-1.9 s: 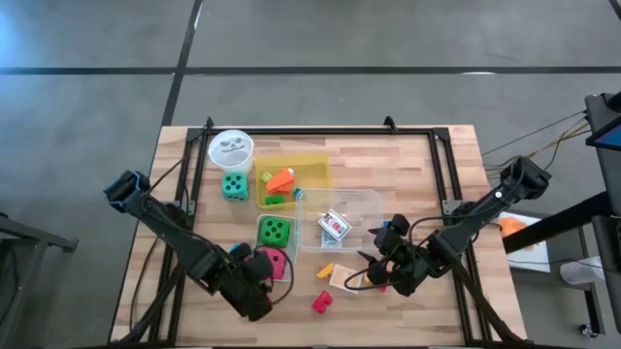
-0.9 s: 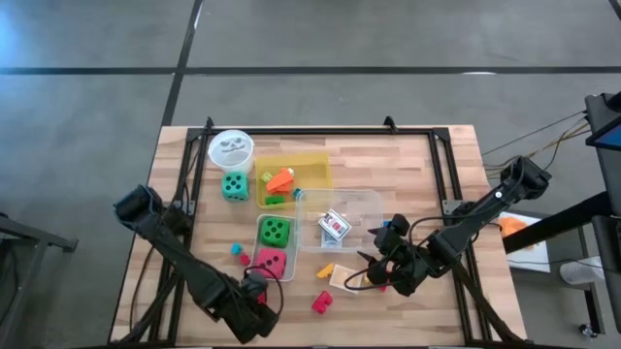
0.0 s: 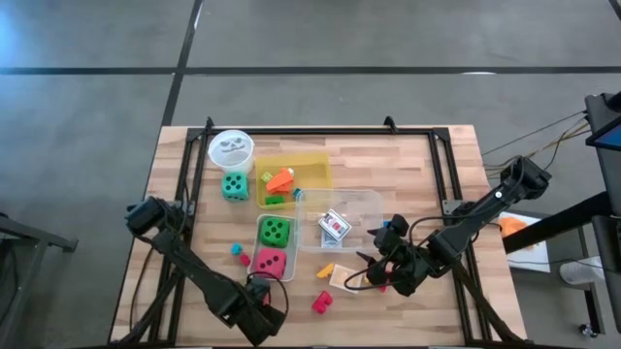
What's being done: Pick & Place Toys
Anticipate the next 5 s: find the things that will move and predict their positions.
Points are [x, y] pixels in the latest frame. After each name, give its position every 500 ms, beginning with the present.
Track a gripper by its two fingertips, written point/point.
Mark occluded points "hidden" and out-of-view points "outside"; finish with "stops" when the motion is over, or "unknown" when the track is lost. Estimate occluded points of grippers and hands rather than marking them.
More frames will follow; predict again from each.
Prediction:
robot's left gripper: [256, 310]/[265, 315] [257, 313]/[266, 318] [254, 301]/[268, 309] [245, 300]/[268, 309] [247, 300]/[266, 307] [250, 301]/[260, 304] [254, 306]/[262, 309] [258, 311]/[260, 313] [257, 313]/[261, 316] [258, 314]/[273, 325] [259, 309]/[276, 321]

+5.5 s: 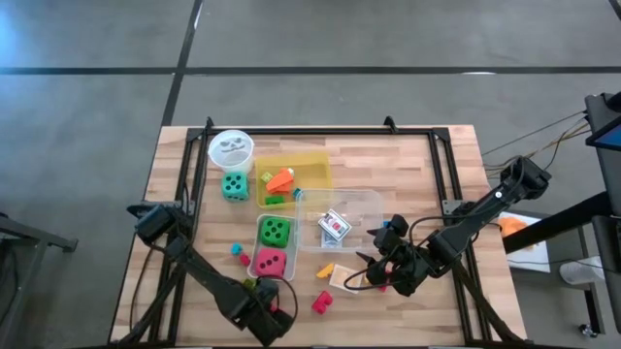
pink toy block: [271, 305] hidden hidden hidden hidden hidden [260, 260] [265, 220] [270, 186] [271, 178] [271, 174]
robot's left gripper: [260, 306]/[277, 317] [262, 305]/[274, 313] [264, 309]/[271, 314] [267, 313]/[267, 313] [269, 311]/[269, 311] [272, 305]/[272, 305] [266, 253]/[266, 253] [276, 206]/[276, 206] [279, 176]/[279, 176] [276, 172]/[276, 172] [274, 166]/[274, 166]

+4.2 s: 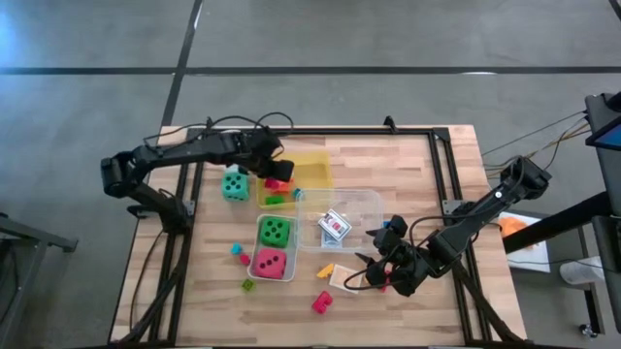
robot's left gripper: [280, 176]/[280, 176] [274, 170]/[275, 170] [277, 162]/[277, 162] [274, 167]/[274, 167] [270, 171]/[270, 171] [270, 173]/[270, 173] [270, 176]/[272, 176] [272, 179]/[274, 180] [271, 181]/[276, 182] [267, 181]/[283, 185] [264, 182]/[282, 187]

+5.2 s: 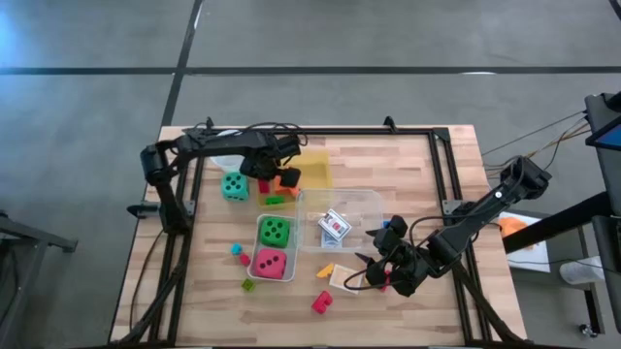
robot's left gripper: [265, 180]/[283, 185] [251, 179]/[271, 182] [240, 181]/[263, 181] [221, 182]/[247, 183] [219, 184]/[244, 186] [211, 192]/[237, 189] [219, 189]/[243, 186] [219, 184]/[243, 181] [221, 182]/[246, 180] stops

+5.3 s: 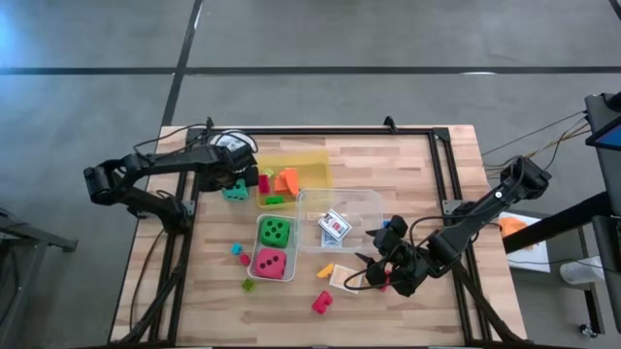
teal foam die: [235, 186] [236, 187] [234, 189] [231, 191] [230, 194] [238, 201] [249, 215] [261, 230] [267, 240] [271, 241] [273, 241]
robot's left gripper: [224, 188]/[247, 185] [227, 190]/[246, 186] [222, 194]/[242, 190] [220, 192]/[240, 189] [220, 191]/[241, 190] [228, 193]/[248, 197] [243, 203]/[260, 214] [257, 214]/[268, 233] [270, 229]/[273, 252] stops

